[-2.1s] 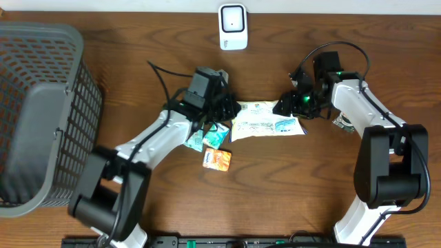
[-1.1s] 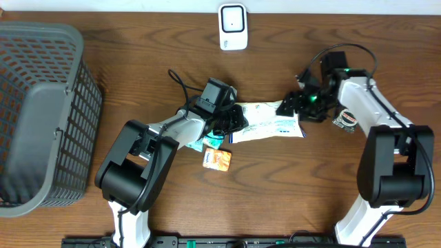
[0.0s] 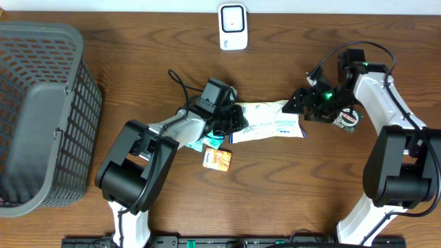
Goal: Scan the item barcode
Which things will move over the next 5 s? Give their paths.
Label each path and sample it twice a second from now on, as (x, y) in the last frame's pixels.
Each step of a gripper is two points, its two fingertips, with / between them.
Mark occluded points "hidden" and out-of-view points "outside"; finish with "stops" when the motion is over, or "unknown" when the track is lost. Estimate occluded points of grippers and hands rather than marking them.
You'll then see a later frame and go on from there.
large white snack bag: (267, 121) (267, 121) (267, 121) (267, 121) (266, 120) (267, 120) (270, 109) (281, 84) (279, 58) (275, 41) hidden
left gripper: (247, 121)/(244, 125) (247, 121)/(244, 125) (247, 121)/(244, 125) (247, 121)/(244, 125) (247, 121)/(244, 125) (239, 113)/(237, 121) (204, 101)/(205, 111) (161, 93)/(164, 101) (162, 89)/(170, 101) (163, 86)/(175, 101) (163, 86)/(175, 101)
right gripper: (283, 110)/(305, 118) (282, 110)/(304, 118) (278, 112)/(301, 119) (272, 113)/(296, 121) (270, 116)/(287, 122) (272, 117)/(281, 121) (277, 106)/(282, 110) (291, 84)/(296, 90) (289, 58)/(293, 64) (269, 28)/(273, 33) (238, 4)/(242, 6)

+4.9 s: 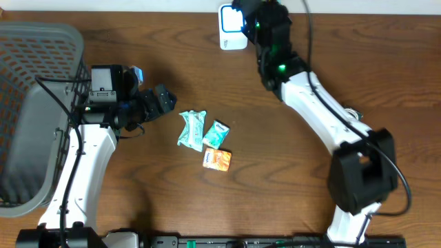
large white snack bag: hidden (240, 12) (241, 12) (247, 19) (301, 27) (329, 64) (357, 101) (376, 125) (381, 130) stops
right gripper: (238, 2)/(243, 4) (237, 11)/(240, 13) (238, 12)/(241, 15) (241, 19)/(245, 21) (314, 33)/(316, 39) (346, 69)/(349, 74) (378, 104)/(381, 109) (397, 124)/(403, 134) (395, 121)/(409, 143) (354, 110)/(363, 127) (316, 103)/(324, 118)

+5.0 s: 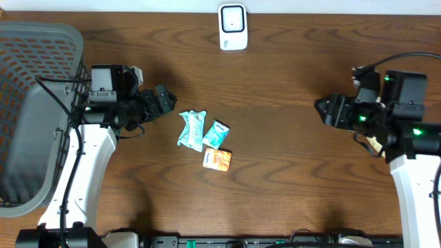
small orange packet: (217, 160) (217, 160) (217, 160) (217, 160) (216, 162) (215, 161) (230, 144) (265, 129) (265, 130) (261, 131) (261, 96)
right gripper: (316, 103)/(324, 118) (285, 99)/(295, 114) (245, 111)/(256, 121) (219, 145)/(232, 147) (214, 158)/(226, 159) (218, 155)/(225, 162) (236, 137)/(240, 143) (271, 125)/(274, 130) (265, 127)/(271, 132) (260, 130)/(265, 133) (261, 96)/(263, 98)

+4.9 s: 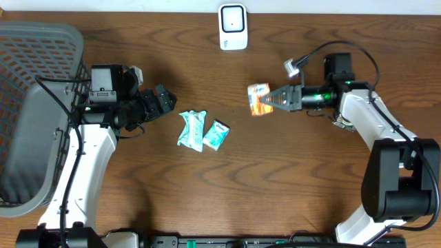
small orange packet: (260, 99) (265, 75) (258, 71) (254, 84) (259, 49) (245, 21) (237, 20) (238, 27) hidden hidden (232, 18)
right gripper: (260, 99)/(263, 102) (265, 74)/(268, 77) (258, 70)/(261, 73) (254, 84)/(257, 87) (259, 47)/(262, 52) (244, 21)/(247, 24) (235, 19)/(239, 20) (236, 26)/(240, 27) (233, 22)/(237, 22) (233, 23)/(236, 26) (233, 19)/(237, 21)

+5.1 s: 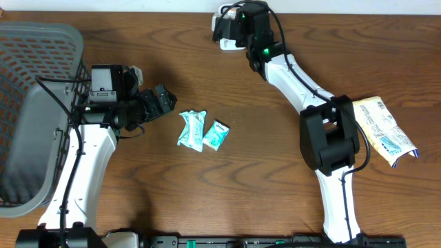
small orange packet: (232, 18) hidden hidden hidden (306, 128) (332, 143) stops
small teal tissue pack: (216, 135) (216, 135) (216, 135) (216, 135) (216, 135) (216, 135) (217, 136) (221, 139) (230, 143) (251, 145) (252, 144)
right gripper: (233, 19)/(237, 21) (238, 26)/(243, 28) (238, 12)/(242, 15) (266, 64)/(271, 68) (298, 120)/(308, 124) (299, 118)/(322, 123) (243, 98)/(257, 105) (230, 118)/(244, 121) (226, 134)/(240, 134) (248, 138)/(258, 137) (232, 153)/(246, 146)

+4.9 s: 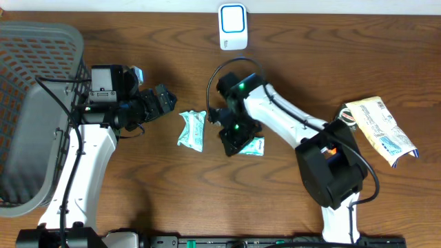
small teal tissue pack: (251, 145) (259, 139) (258, 131) (252, 111) (246, 92) (249, 82) (253, 72) hidden (236, 15) (237, 17) (238, 22)
right gripper: (229, 154)/(243, 147) (247, 149)/(262, 141) (252, 120)/(261, 121) (250, 106)/(256, 108) (249, 92)/(252, 95) (253, 82)/(255, 86) (256, 72)/(259, 76) (237, 26)/(241, 29) (233, 16)/(237, 17) (234, 17)/(239, 18) (234, 22)/(239, 23)

